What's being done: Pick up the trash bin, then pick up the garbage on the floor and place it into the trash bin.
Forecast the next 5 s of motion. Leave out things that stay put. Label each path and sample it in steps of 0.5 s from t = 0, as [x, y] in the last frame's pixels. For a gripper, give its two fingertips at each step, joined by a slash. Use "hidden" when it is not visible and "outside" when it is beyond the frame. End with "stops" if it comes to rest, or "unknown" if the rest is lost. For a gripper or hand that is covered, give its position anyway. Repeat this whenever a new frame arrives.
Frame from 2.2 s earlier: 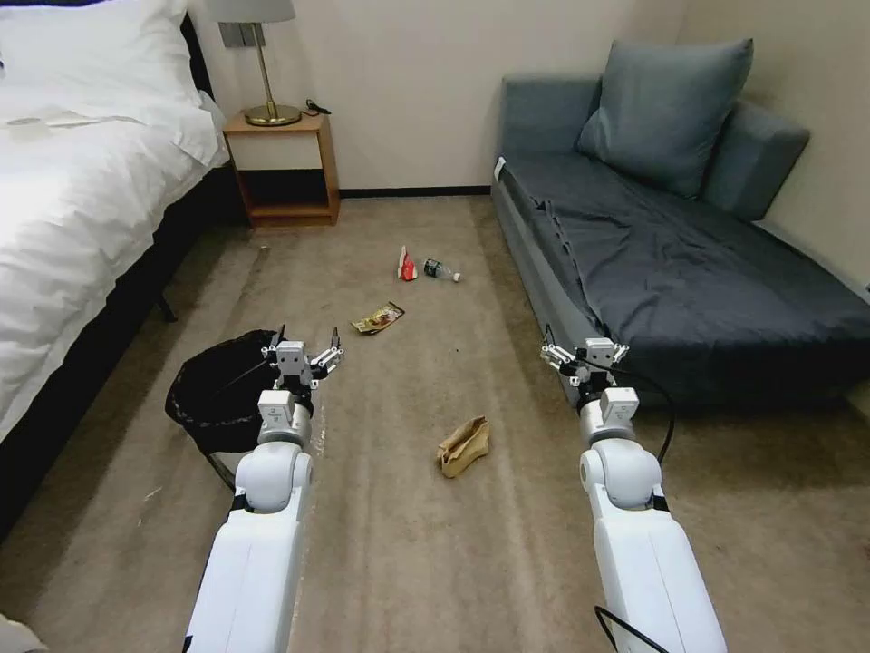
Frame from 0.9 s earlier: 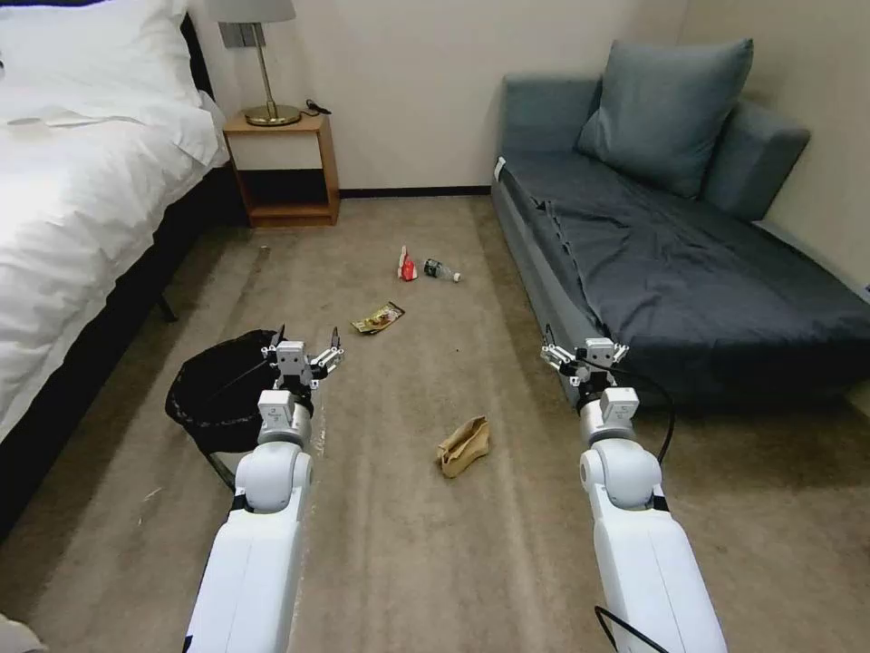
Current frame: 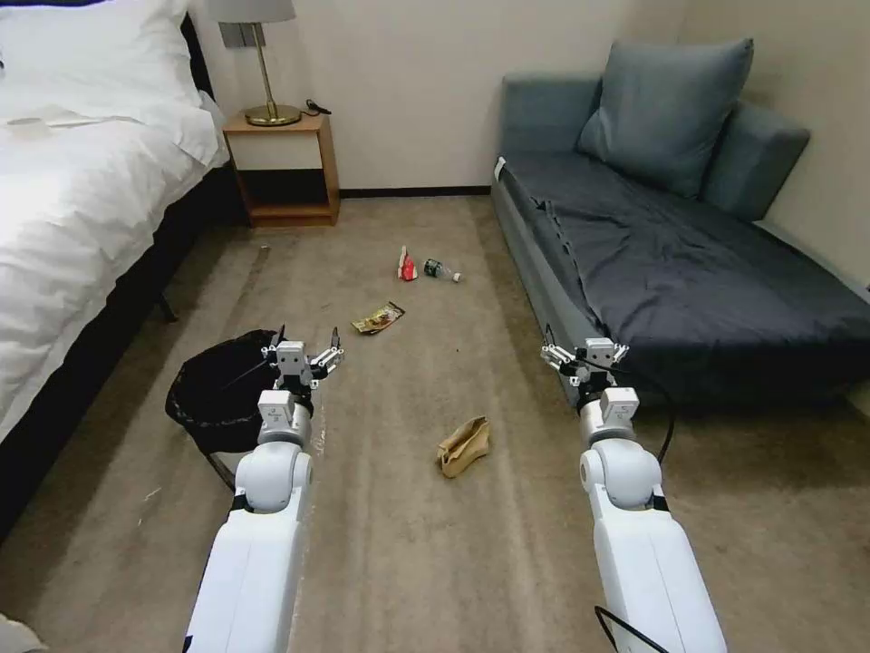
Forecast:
robot's left gripper: [282, 332]/[336, 333] [282, 332]/[336, 333] [282, 332]/[336, 333] [282, 332]/[336, 333] [282, 332]/[336, 333] [282, 332]/[336, 333] [274, 333]/[329, 333] [184, 333]/[253, 335] [133, 381]/[204, 372] [79, 414]/[137, 374] [116, 422]/[160, 382]
robot's right gripper: [603, 326]/[548, 327] [603, 326]/[548, 327] [603, 326]/[548, 327] [603, 326]/[548, 327] [603, 326]/[548, 327] [603, 326]/[548, 327] [618, 331]/[561, 330] [645, 337]/[583, 336] [580, 344]/[524, 355] [594, 350]/[537, 359] [600, 361]/[543, 370]

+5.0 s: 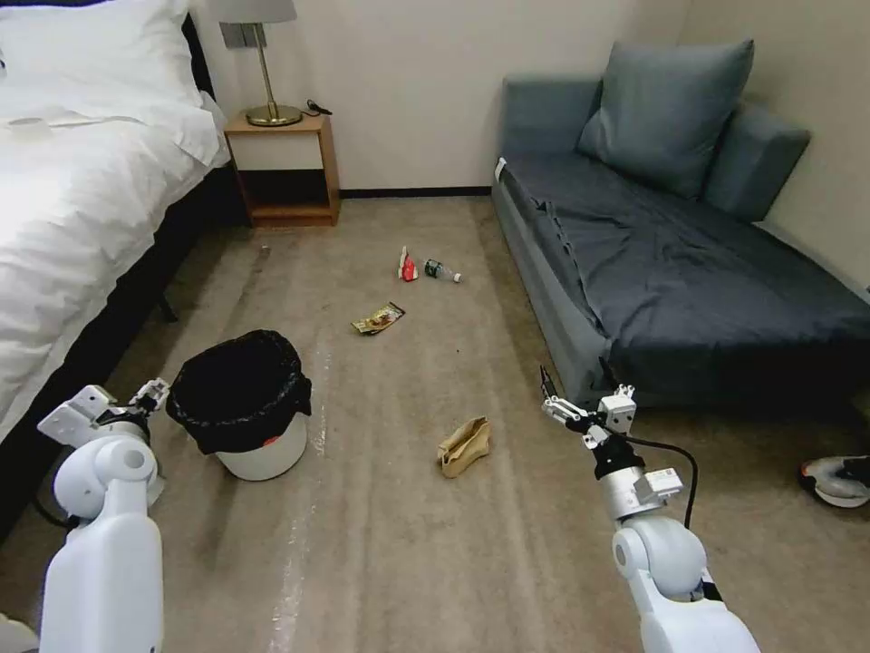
white trash bin with black liner: [241, 404] [241, 404] [241, 404] [241, 404] [238, 406] [228, 415] [223, 400] [207, 413] stops
crumpled brown paper bag: [464, 446] [464, 446] [464, 446] [464, 446] [464, 446] [464, 446] [464, 446] [464, 446] [464, 448] [465, 460] [469, 493]
yellow snack wrapper: [379, 320] [379, 320] [379, 320] [379, 320] [379, 320] [379, 320] [379, 320] [379, 320] [379, 320] [379, 326] [378, 343]
robot's left gripper: [116, 422]/[160, 382] [141, 419]/[174, 387] [167, 431]/[200, 397] [184, 426]/[199, 411] [187, 428]/[189, 426] [154, 424]/[156, 423] [143, 384]/[146, 383] [124, 415]/[127, 414] [118, 411]/[121, 410] stops
robot's right gripper: [600, 361]/[543, 370] [601, 368]/[544, 377] [591, 377]/[534, 388] [582, 384]/[526, 396] [582, 382]/[525, 395] [605, 367]/[546, 374] [597, 343]/[541, 345] [598, 346]/[542, 351] [591, 360]/[535, 368] [589, 368]/[535, 376] [591, 368]/[536, 375]

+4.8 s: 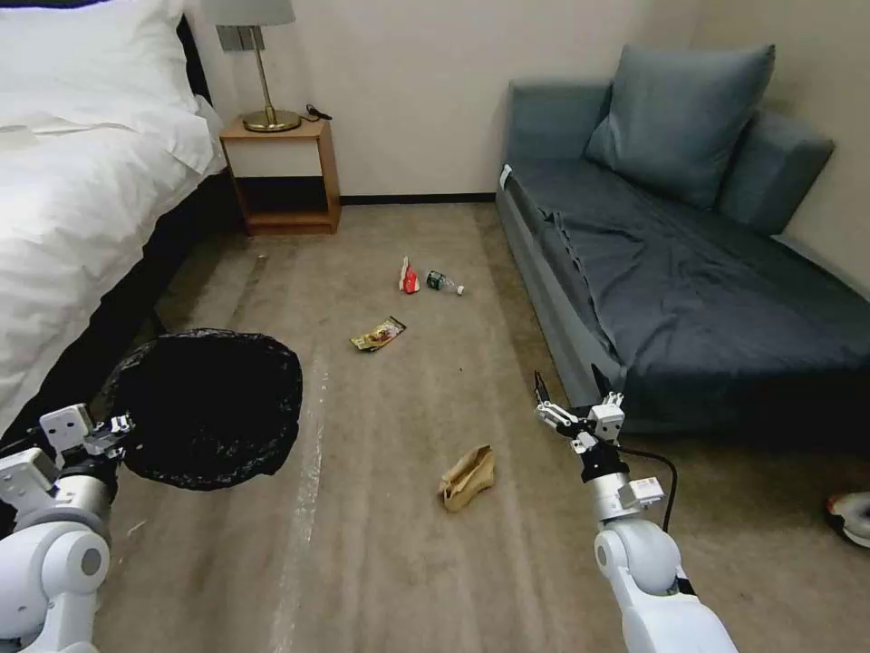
white trash bin with black liner: [204, 408] [204, 412] [209, 415] [230, 424] [239, 436] [240, 440] [242, 442] [247, 440] [252, 440] [257, 442] [258, 435]
crumpled brown paper bag: [468, 477] [470, 517] [474, 554] [473, 554] [473, 554] [473, 554] [473, 554] [472, 554] [467, 524] [451, 452] [352, 303]
yellow snack wrapper: [379, 335] [375, 355] [374, 371] stops
robot's left gripper: [122, 408]/[125, 407] [122, 413]/[125, 412] [125, 418]/[128, 416] [155, 424]/[157, 423] [165, 442]/[167, 441] [166, 441]/[168, 440] [166, 444]/[168, 443] [174, 440]/[177, 439] [180, 437]/[182, 437] [186, 441]/[188, 440] [188, 434]/[190, 433]
robot's right gripper: [592, 368]/[537, 375] [590, 370]/[535, 378] [590, 366]/[534, 377] [541, 389]/[508, 432] [472, 459]/[488, 507] [479, 498]/[512, 541] [457, 524]/[490, 565] [465, 541]/[484, 568] [484, 556]/[487, 560] [453, 464]/[453, 464] [358, 320]/[357, 320]

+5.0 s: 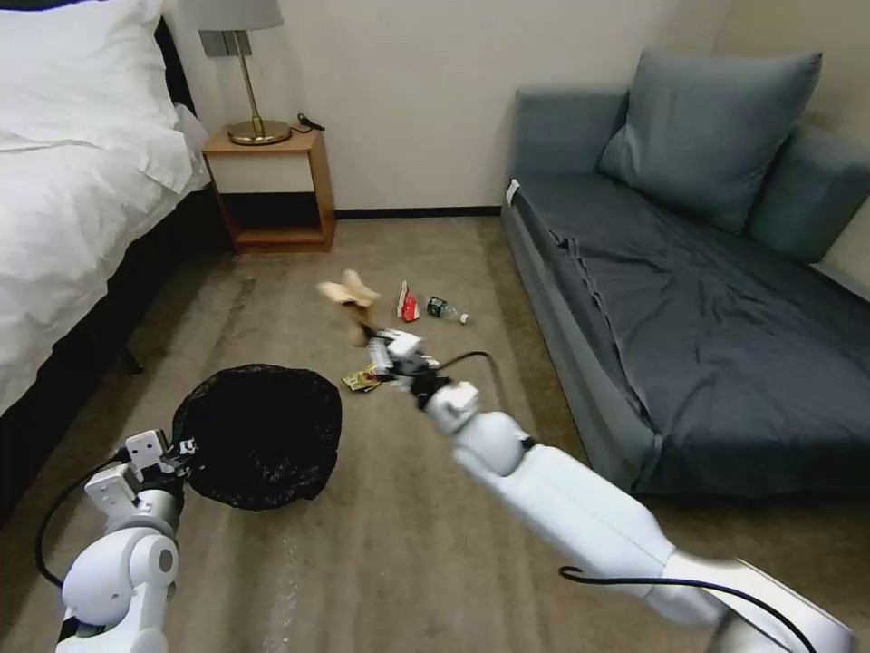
white trash bin with black liner: [258, 435] [265, 426] [266, 427] [268, 428] [269, 428] [262, 425] [254, 421] [251, 421] [248, 421] [245, 420] [241, 419]
crumpled brown paper bag: [352, 303] [217, 341] [236, 380] [255, 418] [273, 456] [267, 450] [261, 443] [258, 443] [256, 443] [253, 442] [249, 441]
yellow snack wrapper: [374, 371] [374, 371] [374, 371] [374, 371] [374, 371] [374, 371] [374, 371] [373, 375] [372, 383] [370, 401] [367, 420]
robot's left gripper: [188, 434]/[190, 433] [198, 424]/[200, 423] [212, 425]/[214, 425] [213, 425]/[215, 424] [200, 426]/[202, 425] [190, 408]/[192, 408] [182, 416]/[184, 415] [184, 416]/[186, 416] [178, 418]/[179, 418] [176, 416]/[178, 415] [169, 417]/[171, 417]
robot's right gripper: [358, 320]/[357, 320] [228, 359]/[228, 359] [249, 400]/[244, 405] [262, 376]/[233, 408] [334, 294]/[284, 333] [562, 312]/[503, 315] [589, 373]/[529, 377] [590, 372]/[531, 377] [579, 369]/[522, 375] [571, 372]/[515, 379] [569, 374]/[513, 382]

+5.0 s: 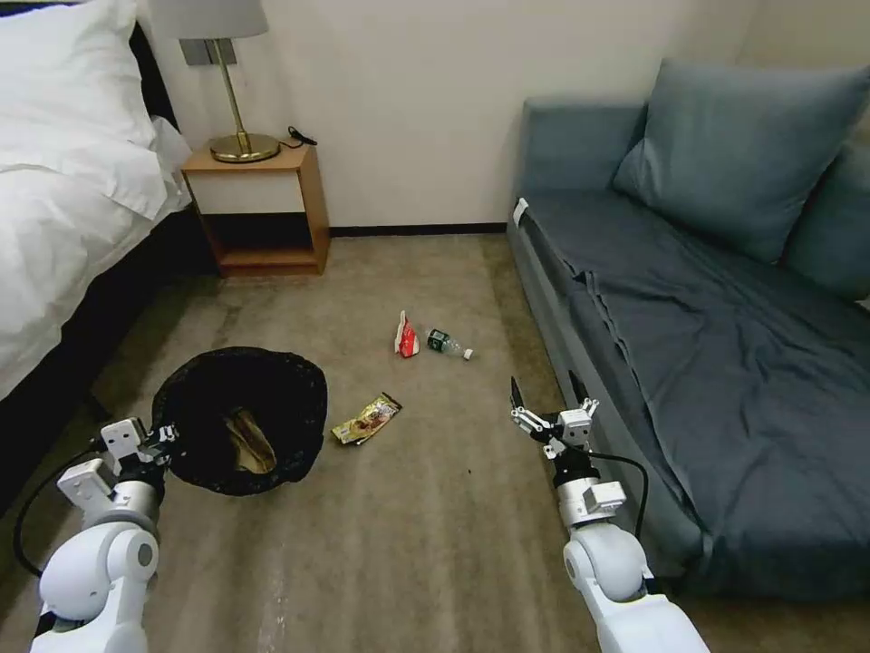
white trash bin with black liner: [241, 419] [241, 419] [239, 419] [235, 421] [235, 421] [232, 421] [229, 423] [237, 420] [241, 411] [249, 411] [257, 412]
yellow snack wrapper: [367, 420] [364, 441] [359, 468] [354, 493] [350, 530] [344, 572] [339, 607] stops
robot's left gripper: [169, 417]/[171, 417] [168, 417]/[171, 417] [167, 417]/[169, 416] [161, 419]/[163, 418] [161, 420]/[163, 419] [157, 419]/[159, 418] [157, 424]/[159, 423] [168, 421]/[170, 420] [173, 413]/[175, 412] [185, 415]/[187, 414] [189, 413]/[191, 412]
robot's right gripper: [569, 374]/[513, 382] [569, 376]/[513, 384] [566, 379]/[510, 387] [559, 377]/[503, 386] [556, 380]/[501, 390] [558, 377]/[503, 385] [552, 372]/[498, 384] [482, 357]/[439, 386] [397, 424]/[389, 476] [375, 502]/[390, 555] [365, 545]/[388, 596]

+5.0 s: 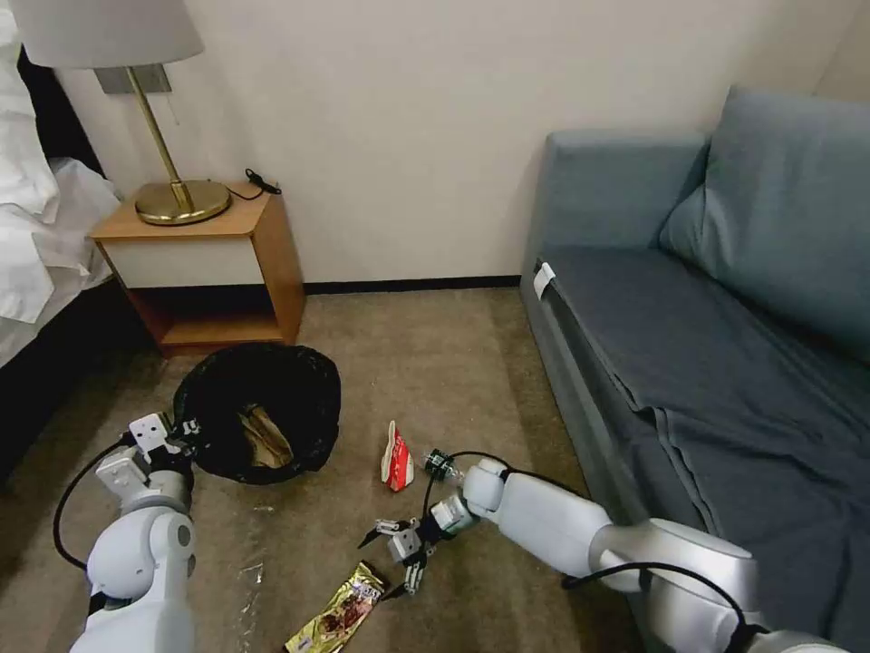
yellow snack wrapper: [339, 612] [339, 612] [339, 612] [339, 612] [330, 611] [328, 601] [335, 550] [355, 491] [393, 435] [339, 314] [231, 329]
robot's left gripper: [189, 413]/[191, 412] [186, 415]/[188, 414] [186, 421]/[187, 420] [183, 425]/[185, 424] [181, 422]/[183, 421] [182, 421]/[184, 420] [187, 421]/[189, 420] [187, 412]/[188, 411] [197, 406]/[198, 405] [199, 416]/[201, 415] [206, 417]/[208, 416]
robot's right gripper: [365, 545]/[388, 596] [343, 558]/[365, 609] [341, 565]/[362, 617] [351, 567]/[368, 620] [356, 579]/[363, 606] [363, 585]/[363, 586] [358, 555]/[358, 555] [393, 493]/[392, 493] [424, 443]/[424, 444] [376, 357]/[376, 357] [270, 362]/[270, 362]

